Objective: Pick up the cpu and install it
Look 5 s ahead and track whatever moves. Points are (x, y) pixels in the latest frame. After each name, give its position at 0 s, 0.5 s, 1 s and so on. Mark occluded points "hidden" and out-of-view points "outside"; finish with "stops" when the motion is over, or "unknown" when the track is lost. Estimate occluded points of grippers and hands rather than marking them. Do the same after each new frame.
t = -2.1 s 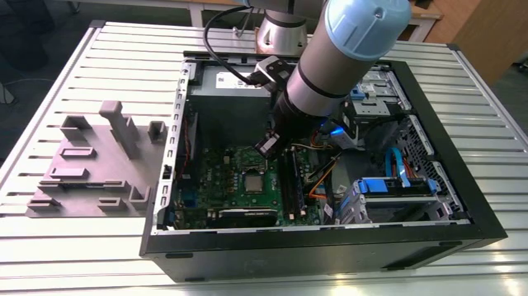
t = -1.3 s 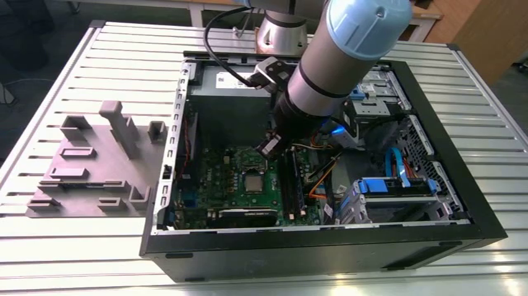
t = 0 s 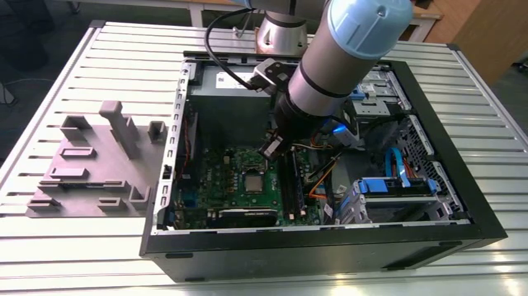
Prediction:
metal CPU socket retention bracket: (253, 162) (253, 163) (253, 164) (253, 164) (253, 168) (253, 172) (253, 178) (253, 184) stops

